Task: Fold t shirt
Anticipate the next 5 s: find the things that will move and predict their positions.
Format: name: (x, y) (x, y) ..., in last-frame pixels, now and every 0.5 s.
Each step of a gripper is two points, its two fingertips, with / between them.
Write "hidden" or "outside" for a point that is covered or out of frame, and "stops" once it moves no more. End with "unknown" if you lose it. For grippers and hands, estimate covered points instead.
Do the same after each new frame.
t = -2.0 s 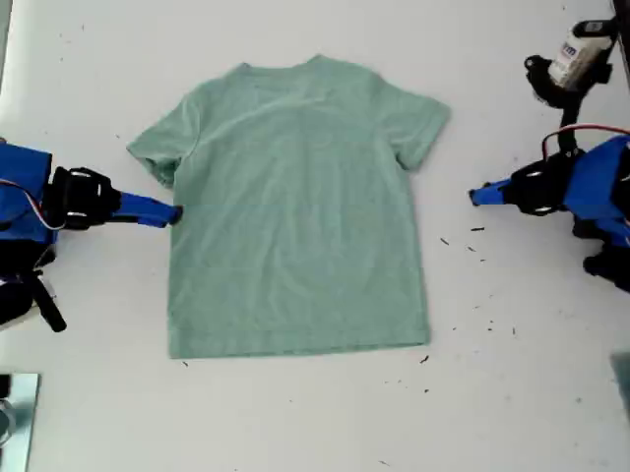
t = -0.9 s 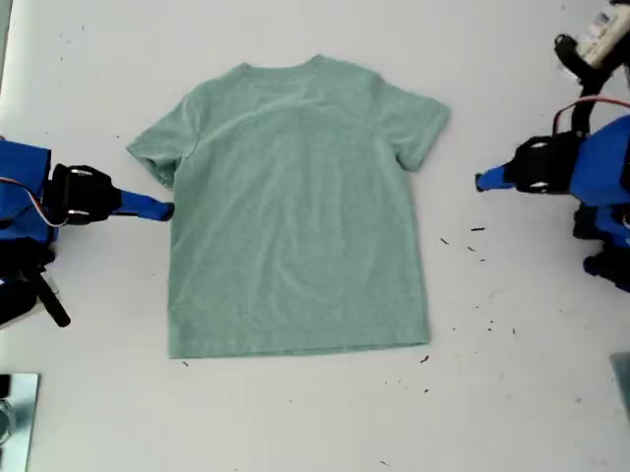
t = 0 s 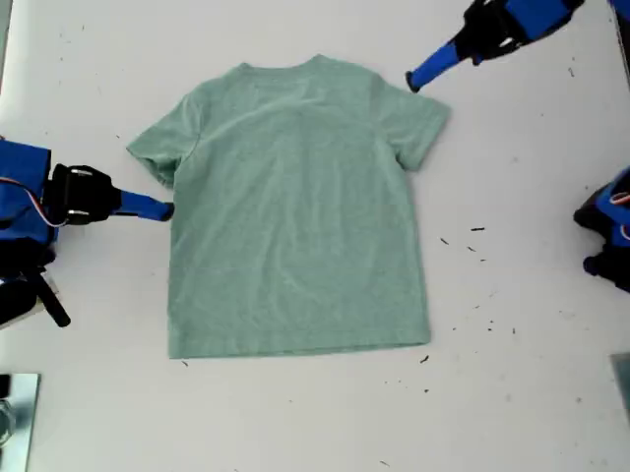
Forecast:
green t-shirt: (293, 203) (294, 202) (312, 192) (308, 196) (304, 201) stops
robot's left gripper: (168, 220)/(168, 220) (168, 222)/(168, 222) (168, 222)/(168, 222) (168, 222)/(168, 222) (168, 222)/(168, 222) (169, 222)/(169, 222) (169, 219)/(169, 219) (156, 153)/(156, 153) (156, 110)/(193, 101) (165, 153)/(189, 150) (197, 80)/(197, 80)
robot's right gripper: (474, 50)/(425, 68) (463, 89)/(419, 104) (450, 92)/(449, 92) (400, 66)/(399, 66) (318, 123)/(291, 131) (407, 111)/(395, 115) (489, 196)/(486, 196) stops

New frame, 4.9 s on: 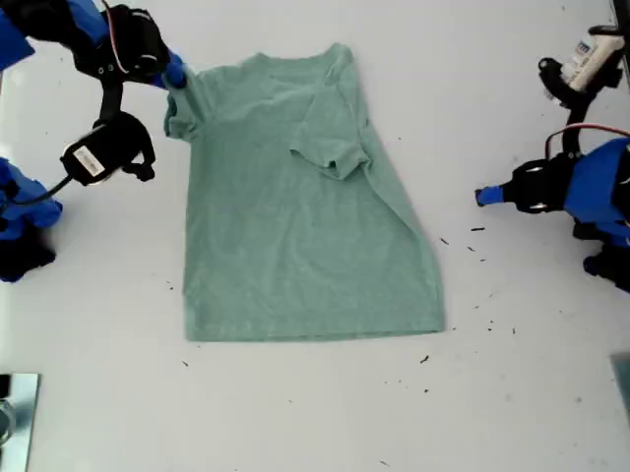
green t-shirt: (297, 202) (312, 208) (314, 209) (314, 209) (314, 209) (314, 209) (317, 209) (328, 210) (321, 210) (314, 210) (314, 210)
robot's left gripper: (188, 86)/(188, 86) (305, 130)/(306, 130) (306, 119)/(334, 123) (184, 167)/(184, 167) (170, 202)/(170, 202) stops
robot's right gripper: (487, 196)/(484, 197) (487, 196)/(485, 197) (487, 196)/(485, 197) (487, 197)/(485, 197) (499, 208)/(496, 209) (461, 247)/(419, 263) (452, 272)/(429, 282) (453, 261)/(451, 261) (360, 276)/(358, 277) (365, 278)/(330, 303) (482, 221)/(478, 223)

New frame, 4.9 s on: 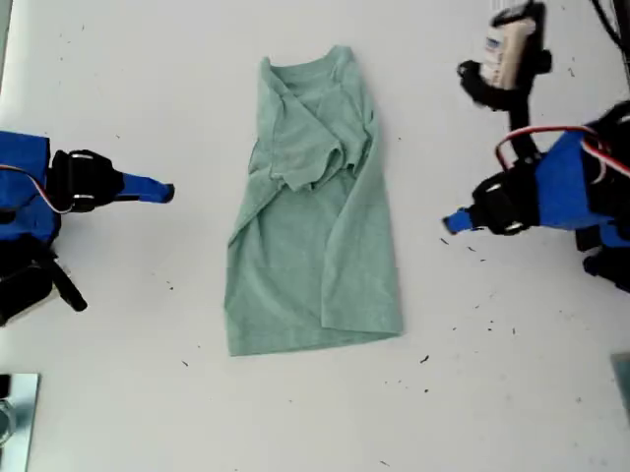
green t-shirt: (314, 210) (314, 210) (314, 210) (313, 210) (301, 212) (292, 213) (296, 212) (304, 206) stops
robot's left gripper: (171, 204)/(171, 204) (170, 206)/(170, 206) (165, 253)/(165, 253) (207, 275)/(243, 282) (226, 286)/(251, 292) (222, 279)/(223, 280) (295, 294)/(296, 294) (312, 277)/(345, 288) (234, 197)/(254, 197) (189, 241)/(199, 240) (160, 238)/(160, 238)
robot's right gripper: (456, 215)/(447, 219) (490, 218)/(488, 218) (487, 216)/(485, 217) stops

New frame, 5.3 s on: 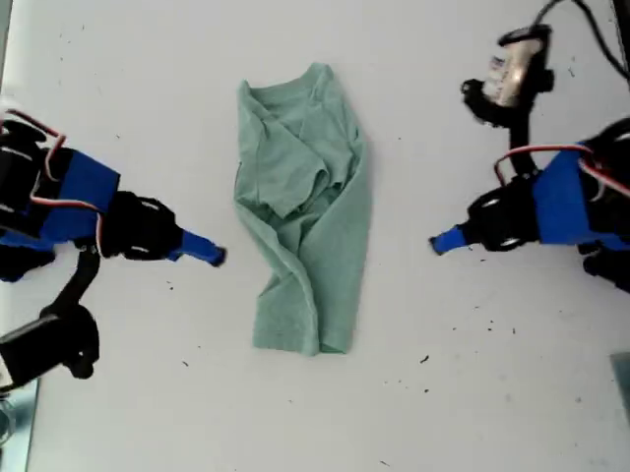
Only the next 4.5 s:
green t-shirt: (304, 206) (304, 206) (304, 209) (303, 213) (303, 234) (302, 209) (302, 192) stops
robot's left gripper: (187, 258)/(209, 260) (239, 303)/(279, 320) (261, 321)/(290, 335) (276, 331)/(278, 332) (279, 375)/(280, 376) (287, 259)/(289, 260) (243, 132)/(278, 130) (187, 145)/(207, 139) (169, 227)/(173, 224) (166, 237)/(172, 234)
robot's right gripper: (457, 231)/(444, 236) (367, 278)/(328, 302) (366, 305)/(335, 323) (350, 316)/(345, 319) (352, 341)/(349, 344) (339, 221)/(335, 223) (387, 93)/(356, 92) (475, 146)/(456, 144) (487, 200)/(470, 199) (487, 199)/(473, 206)

